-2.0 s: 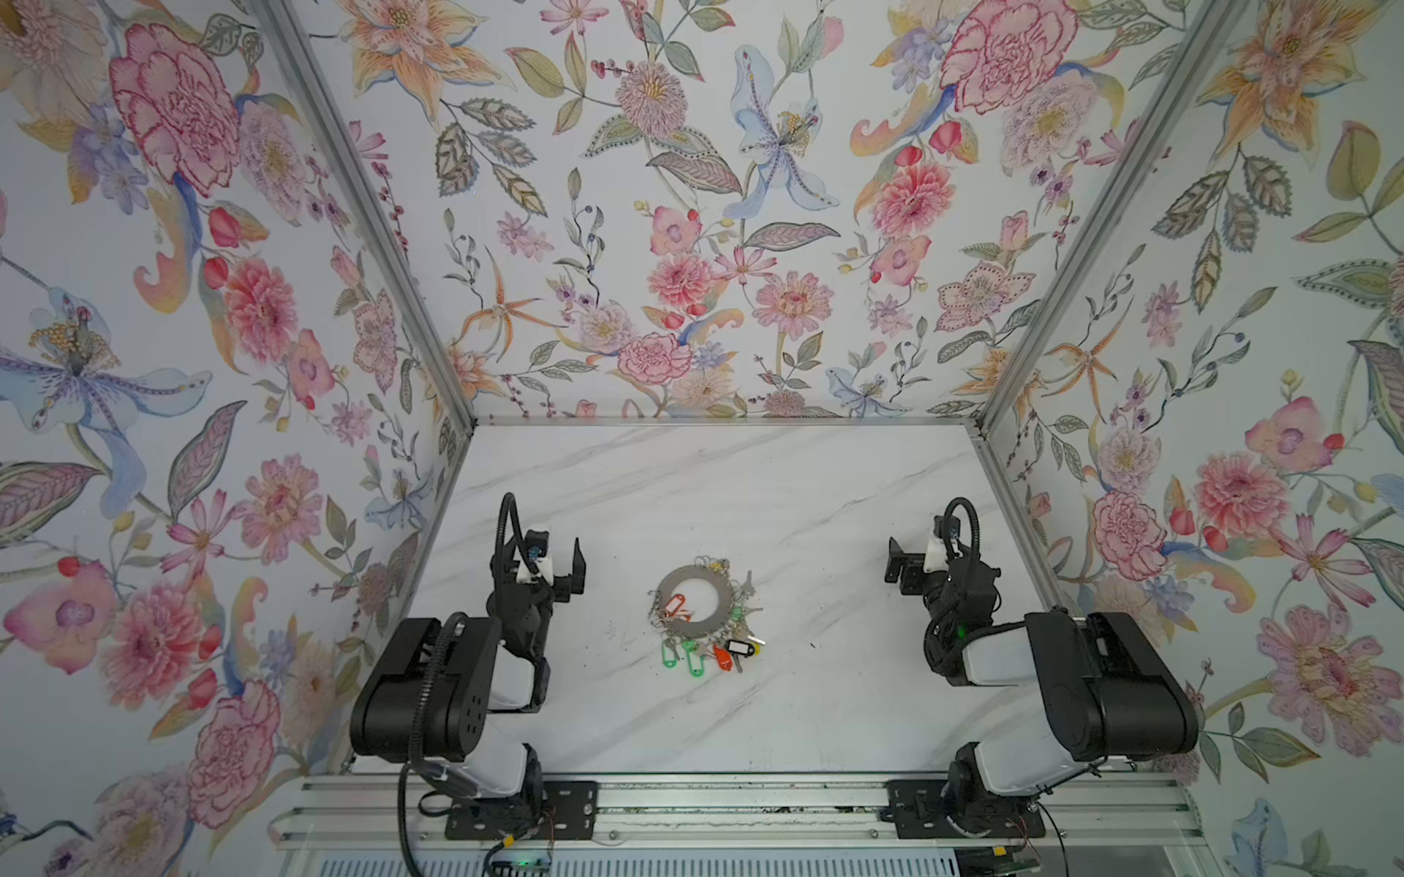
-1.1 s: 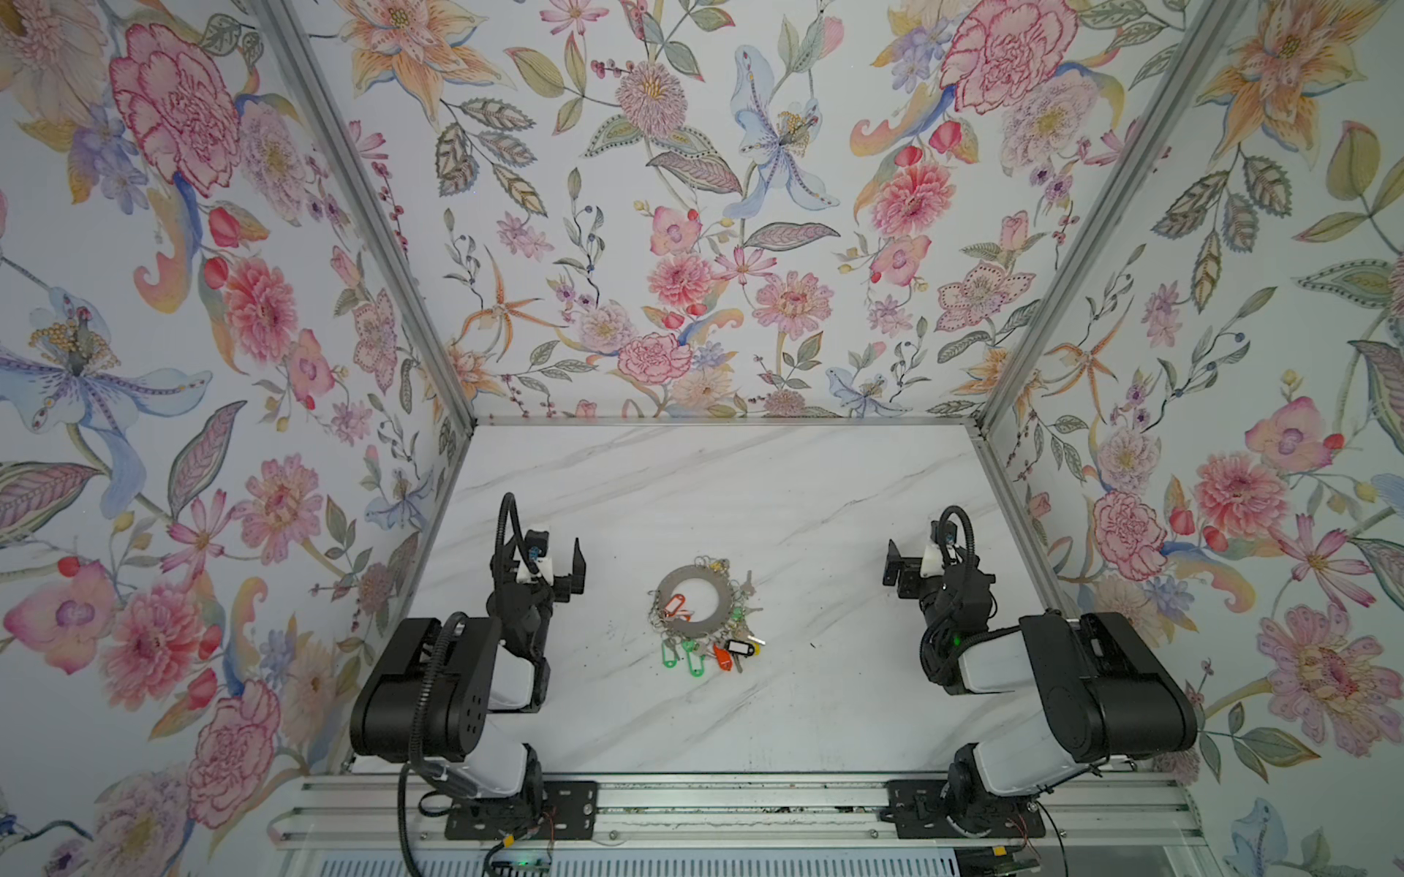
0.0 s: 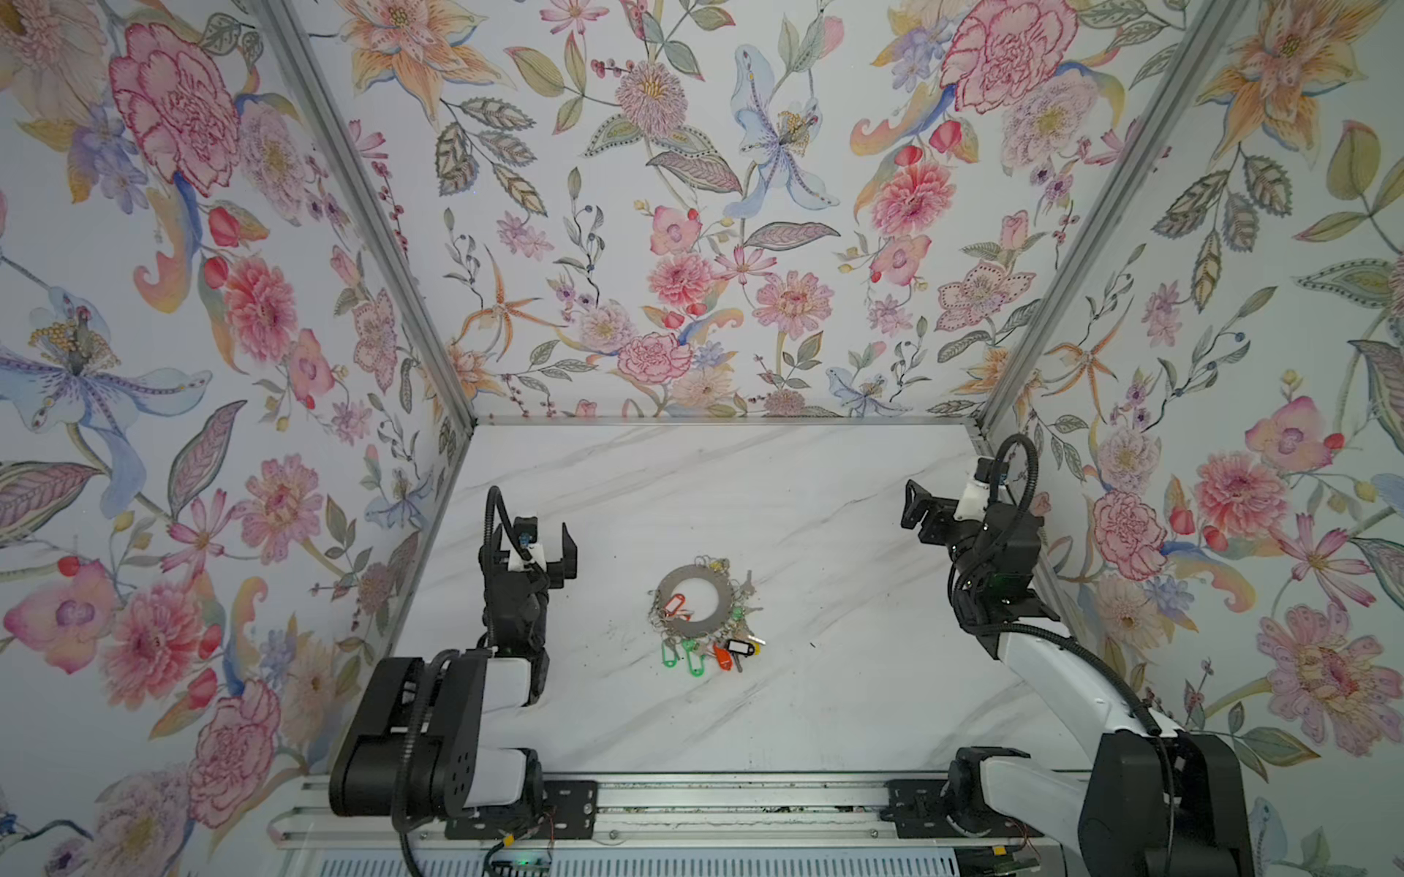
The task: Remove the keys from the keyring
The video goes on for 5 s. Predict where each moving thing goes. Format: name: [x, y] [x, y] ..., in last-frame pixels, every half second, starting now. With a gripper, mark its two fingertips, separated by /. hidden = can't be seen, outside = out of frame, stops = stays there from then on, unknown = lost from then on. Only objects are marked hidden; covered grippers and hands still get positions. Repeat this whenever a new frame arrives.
large metal keyring with tagged keys: [700, 610] [700, 610] [700, 610] [713, 610] [744, 610] stops
robot's left gripper: [503, 526]/[563, 525] [518, 528]/[570, 517] [558, 545]/[606, 540] stops
robot's right gripper: [911, 483]/[966, 490] [747, 606]/[777, 590] [711, 652]/[735, 633] [731, 634]/[750, 621] [757, 609]/[778, 597] [772, 646]/[792, 637] [774, 642]/[787, 637] [802, 641]/[814, 636] [772, 634]/[784, 628] [791, 650]/[803, 645] [800, 638]/[813, 632]

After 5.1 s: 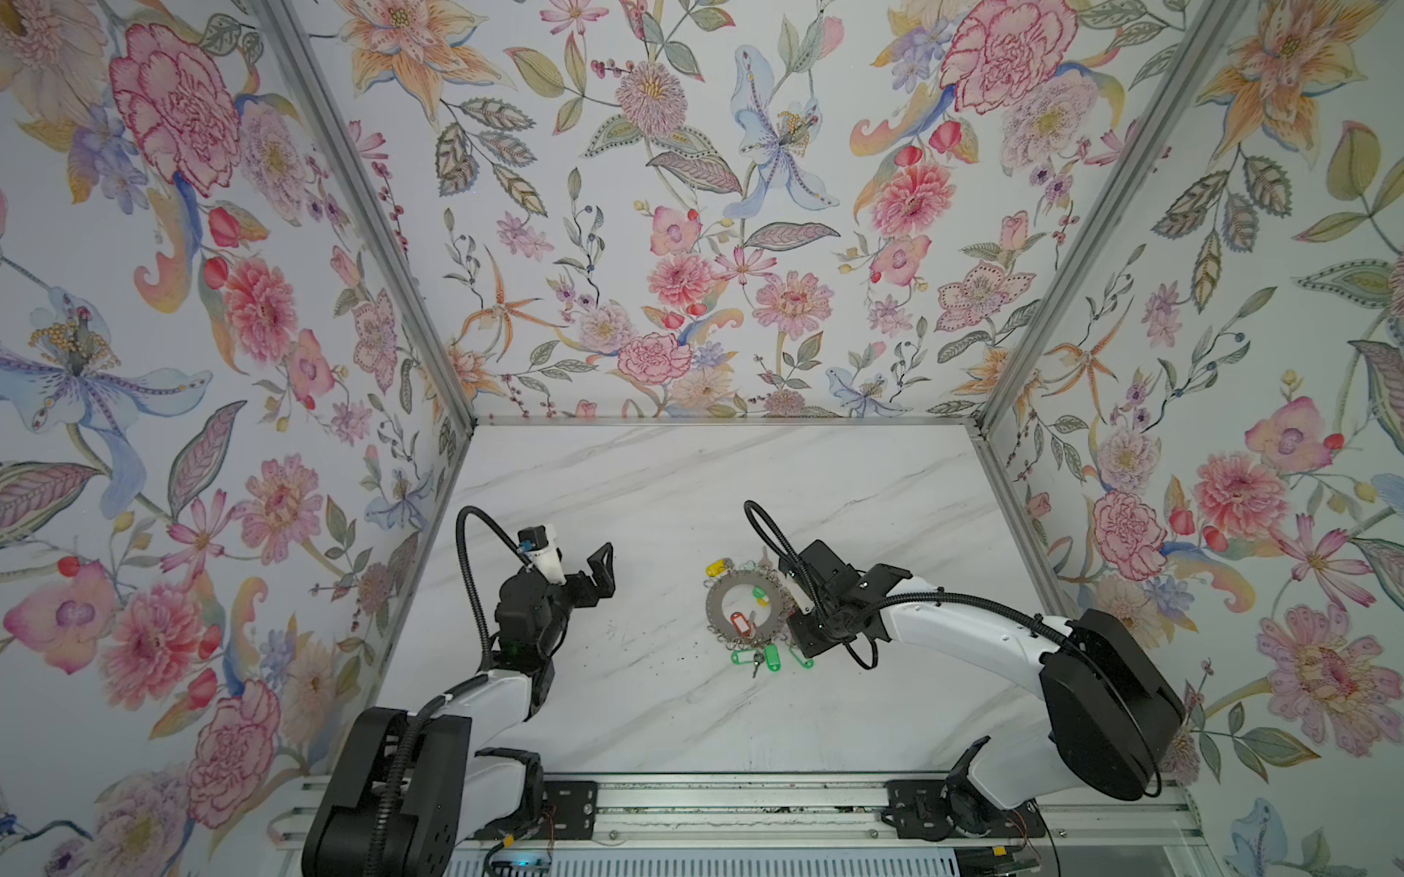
robot's left gripper: [562, 552]/[610, 546] [562, 551]/[610, 546] [565, 551]/[612, 547] [579, 547]/[621, 547] [668, 544]/[699, 566] [743, 570]/[762, 601] [771, 599]/[785, 624] [757, 579]/[777, 608] [728, 565]/[751, 589] stops
robot's right gripper: [796, 636]/[808, 629] [779, 638]/[790, 632] [783, 637]/[785, 635] [780, 610]/[781, 609] [772, 609]/[773, 608] [802, 609]/[803, 608] [811, 594]/[813, 593] [803, 654]/[814, 647] [800, 640]/[813, 632] stops

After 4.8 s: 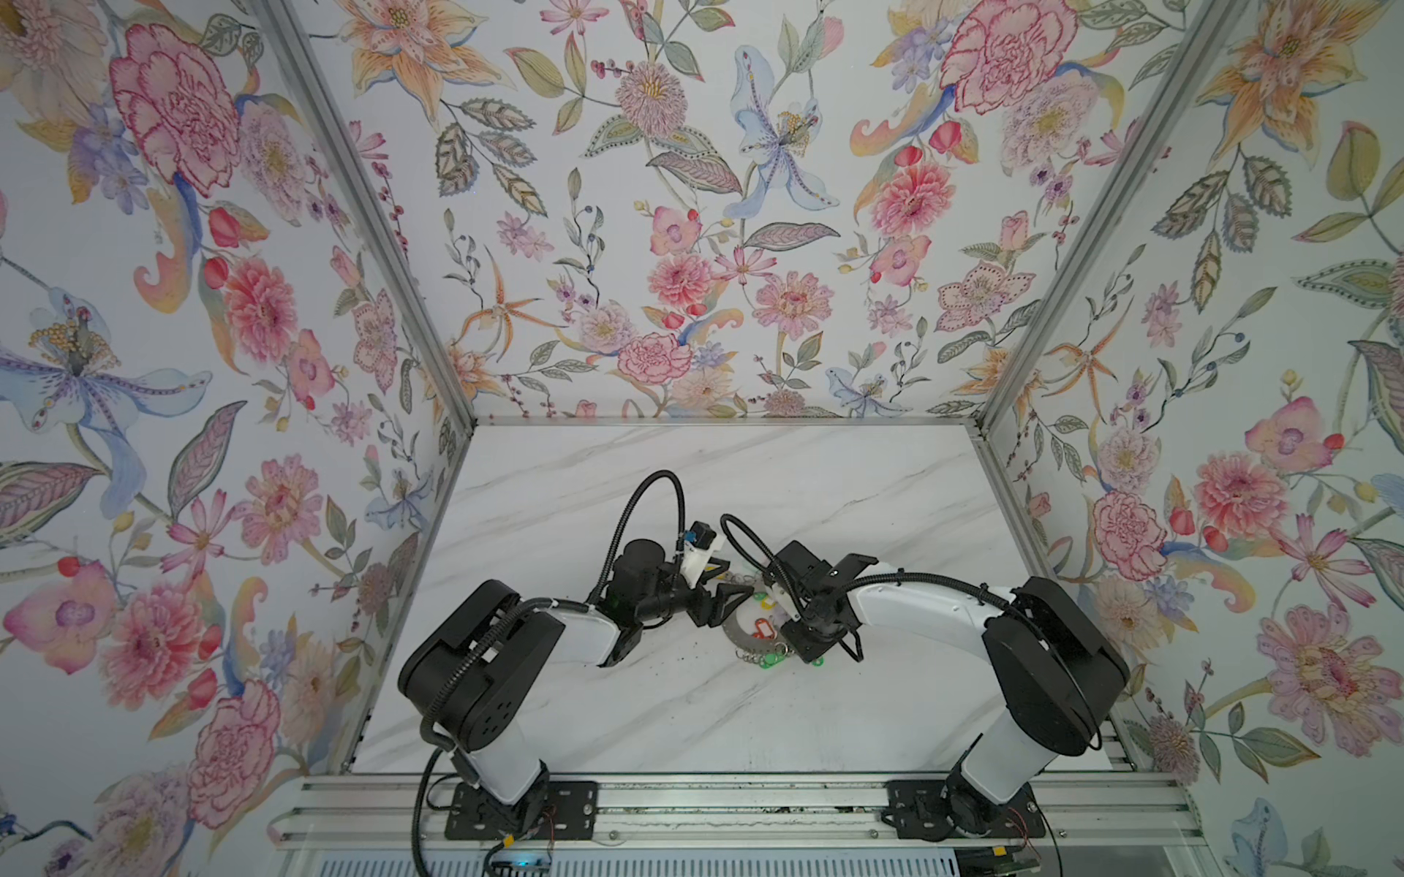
robot's left gripper: [730, 565]/[752, 590] [730, 565]/[752, 590] [733, 566]/[754, 590] [762, 572]/[781, 602] [787, 578]/[793, 595] [798, 571]/[803, 585] [798, 578]/[802, 590] [799, 588]/[799, 590] [783, 580]/[784, 581] [771, 576]/[771, 577] [761, 577]/[761, 578]
robot's right gripper: [801, 644]/[809, 637] [802, 639]/[803, 638] [811, 609]/[811, 609] [811, 600]/[811, 600] [810, 594]/[810, 594] [810, 590]/[810, 589] [809, 589]/[809, 589] [807, 588]/[808, 588] [796, 581]/[796, 581] [784, 579]/[784, 579] [773, 584]/[774, 584]

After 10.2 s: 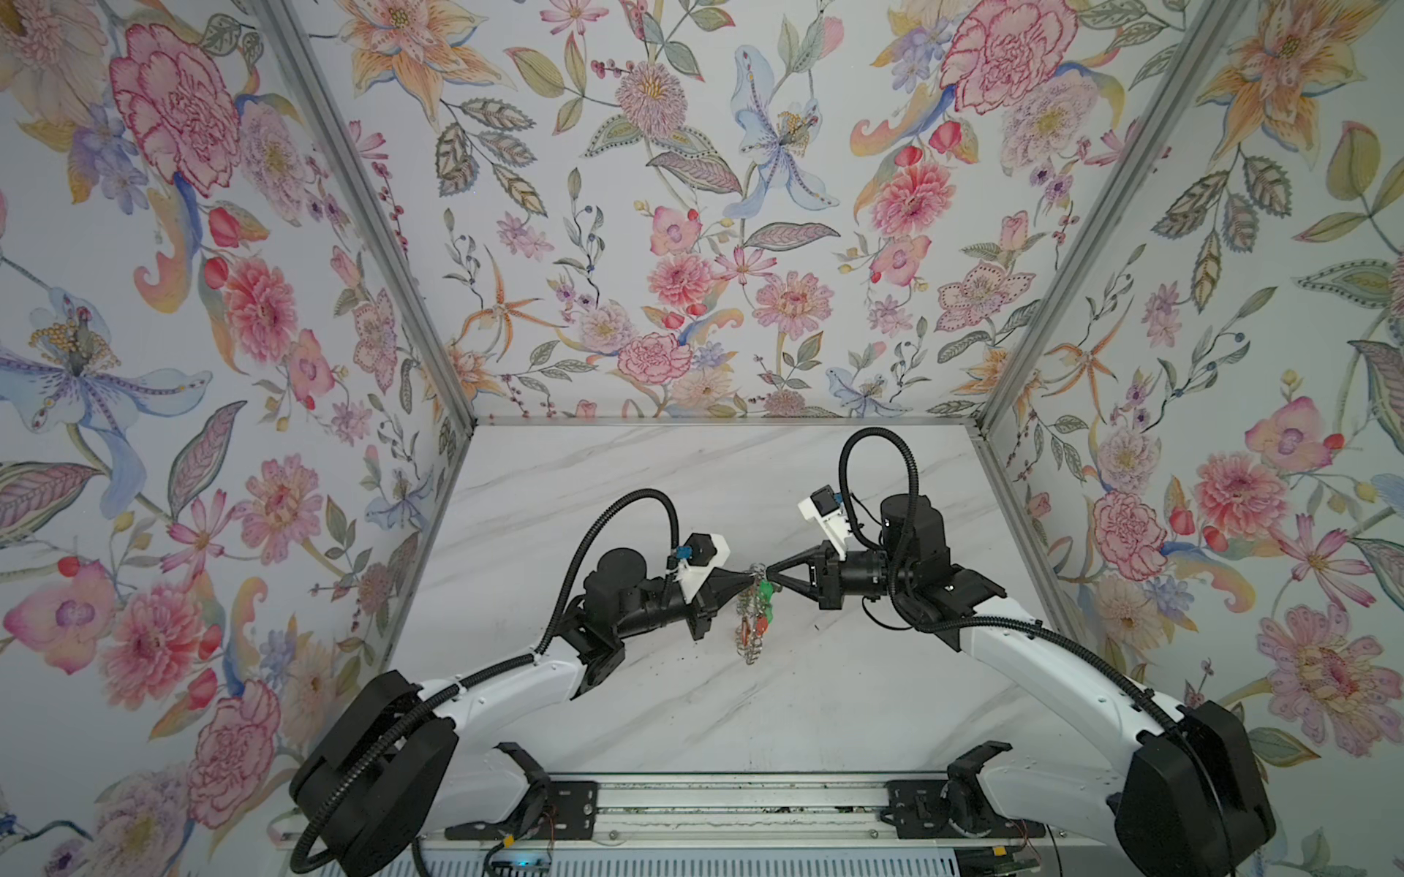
robot's right gripper: [770, 572]/[770, 572] [772, 567]/[772, 567] [773, 559]/[773, 559] [774, 552]/[774, 552] [781, 524]/[781, 524] [760, 590]/[769, 586] [759, 595]/[771, 588] [753, 600]/[762, 593] [764, 595]/[766, 593] [770, 591]/[770, 591] [772, 587]/[772, 587]

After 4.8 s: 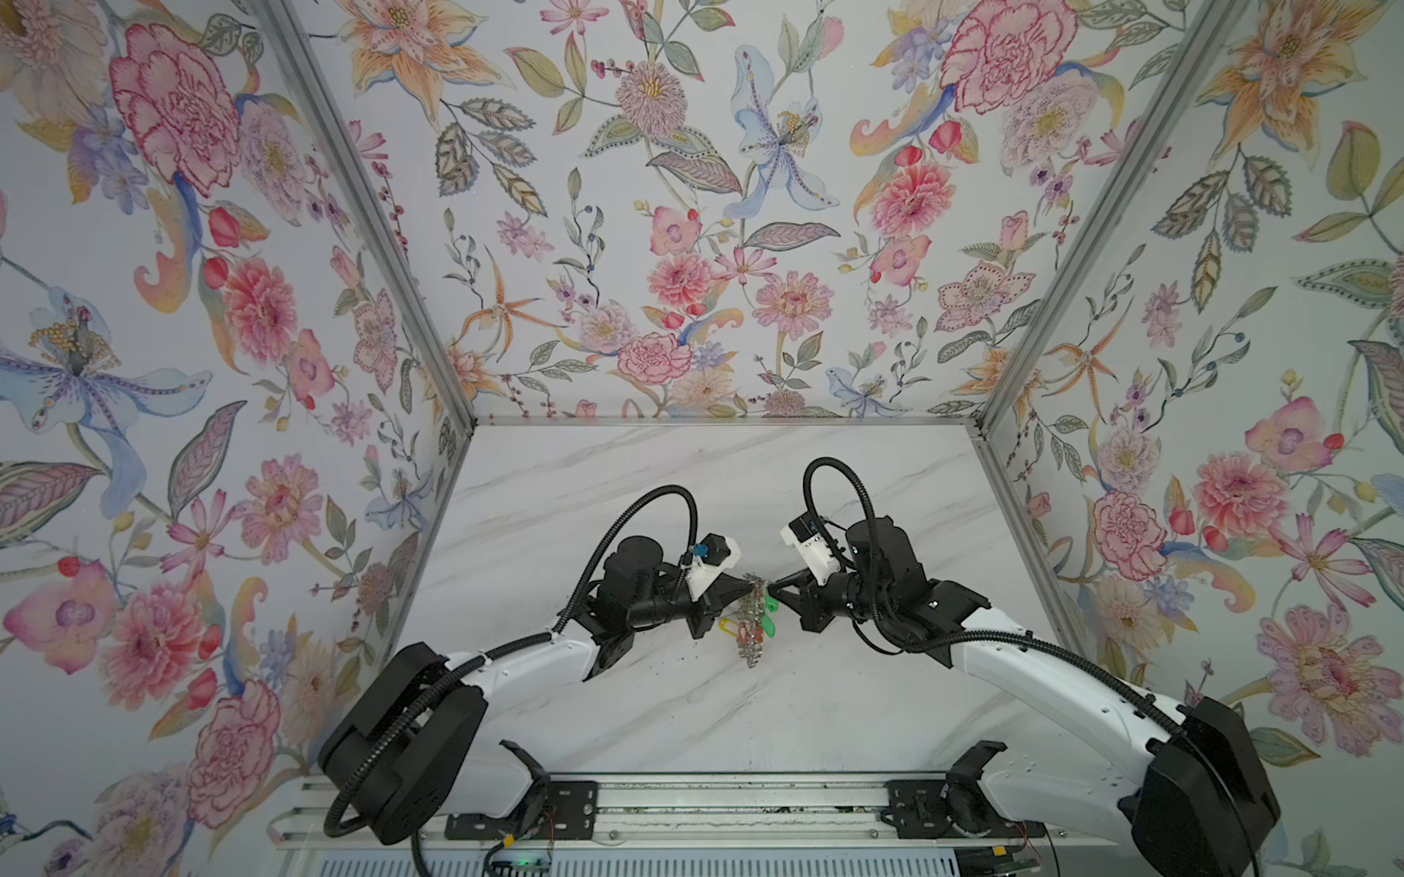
robot's left gripper: [750, 586]/[751, 586] [752, 583]/[752, 583] [756, 567]/[757, 568] [756, 564]/[756, 565] [760, 559]/[760, 560] [760, 559]/[760, 559] [758, 565]/[759, 566] [742, 572]/[742, 573] [729, 584]/[730, 585] [720, 593]/[720, 594] [712, 594]/[713, 595]
robot's right gripper: [771, 588]/[772, 587] [775, 583]/[776, 582] [780, 563]/[781, 563] [778, 554]/[778, 554] [780, 546]/[781, 546] [775, 547]/[776, 546] [768, 559]/[769, 558] [762, 570]/[763, 569] [756, 585]/[757, 584] [749, 595]/[750, 594] [741, 597]/[742, 596]

